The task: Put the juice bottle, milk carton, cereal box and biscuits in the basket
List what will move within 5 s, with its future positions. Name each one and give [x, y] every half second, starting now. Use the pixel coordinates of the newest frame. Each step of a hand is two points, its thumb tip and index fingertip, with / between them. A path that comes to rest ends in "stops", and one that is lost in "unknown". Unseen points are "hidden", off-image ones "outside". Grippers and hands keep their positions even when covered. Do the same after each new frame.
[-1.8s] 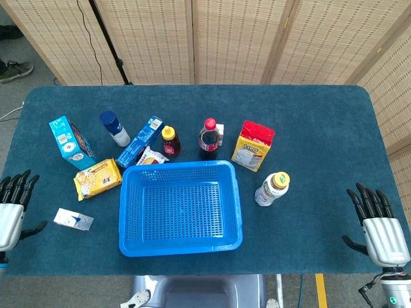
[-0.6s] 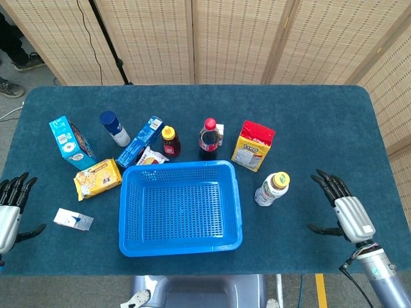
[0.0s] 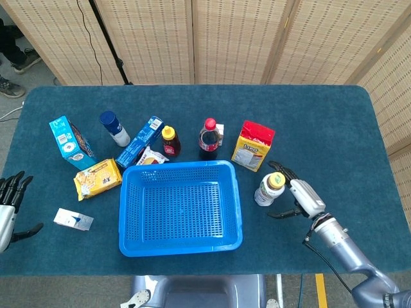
white juice bottle with yellow cap: [270, 189] [273, 186] [274, 179] [228, 182] [213, 188] stops
small white milk carton: [73, 219] [73, 219] [73, 219] [73, 219] [73, 219] [73, 219] [73, 219] [73, 219] [73, 219] [75, 219] [90, 216]
left robot hand: [43, 224]/[33, 176] [40, 222]/[29, 175] [39, 221]/[25, 173] [38, 222]/[25, 173] [37, 222]/[23, 173] [37, 222]/[22, 174] [38, 224]/[26, 175] [48, 234]/[46, 185] [65, 237]/[71, 193] [73, 230]/[78, 204] [84, 228]/[90, 212]
right robot hand: [268, 214]/[268, 164] [265, 201]/[269, 167] [261, 187]/[268, 165] [215, 193]/[219, 167] [202, 200]/[204, 174] [211, 200]/[209, 162] [242, 196]/[246, 146] [295, 217]/[305, 169] [322, 232]/[334, 186] [325, 232]/[338, 185] [326, 231]/[340, 184]

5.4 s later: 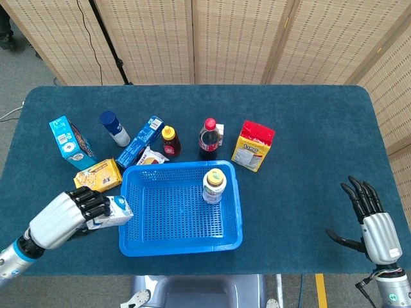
small white milk carton: [109, 212] [154, 219] [162, 227] stops
light blue cereal box: [73, 144] [73, 144] [73, 144] [73, 144] [73, 144] [73, 144] [73, 144] [73, 144] [72, 144] [79, 143] [134, 165]
left robot hand: [98, 229]/[108, 215] [149, 231]/[163, 222] [159, 236]/[175, 226] [116, 208]/[131, 181] [64, 177]/[78, 135] [39, 168]/[58, 129] [61, 166]/[80, 128] [63, 162]/[79, 133] [60, 159]/[74, 137] [55, 166]/[73, 142] [109, 189]/[129, 169]

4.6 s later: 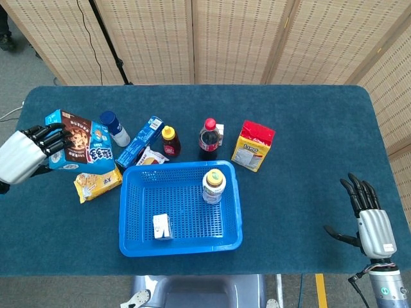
light blue cereal box: [80, 142] [148, 171] [167, 179] [186, 189] [197, 201] stops
yellow biscuit packet: [98, 180] [98, 180] [98, 180] [98, 180] [98, 180] [98, 180] [99, 178] [97, 170] [106, 165] [138, 171] [157, 182]
left robot hand: [54, 168]/[73, 143] [123, 194]/[143, 176] [146, 197]/[167, 179] [163, 202]/[184, 177] [133, 201]/[143, 154] [96, 195]/[92, 150] [100, 193]/[95, 158] [100, 182]/[98, 153] [106, 179]/[111, 147] [137, 186]/[146, 153] [155, 195]/[166, 164]
right robot hand: [324, 226]/[340, 179] [326, 225]/[342, 178] [327, 226]/[343, 178] [327, 227]/[343, 179] [324, 229]/[339, 180] [322, 230]/[337, 182] [325, 229]/[341, 180] [327, 227]/[344, 179] [330, 225]/[347, 178] [333, 224]/[349, 178] [333, 224]/[348, 178]

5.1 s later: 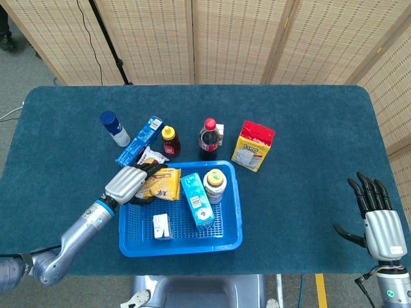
yellow biscuit packet: [158, 184] [156, 186] [160, 198] [161, 203] stops
white bottle with dark blue cap: [115, 128] [115, 128] [115, 128] [115, 128] [115, 128] [115, 128] [115, 127] [113, 126] [115, 128] [133, 163] [150, 176]
left robot hand: [155, 197]/[168, 166] [154, 201]/[160, 162] [146, 195]/[146, 147] [98, 166]/[82, 119] [78, 146]/[57, 113] [110, 133]/[91, 101] [119, 129]/[107, 99] [117, 127]/[116, 112] [117, 132]/[123, 119] [135, 168]/[144, 153] [151, 181]/[161, 167]
right robot hand: [333, 225]/[347, 178] [332, 226]/[345, 180] [330, 227]/[344, 181] [327, 229]/[339, 183] [324, 230]/[334, 184] [324, 230]/[335, 183] [326, 228]/[338, 182] stops

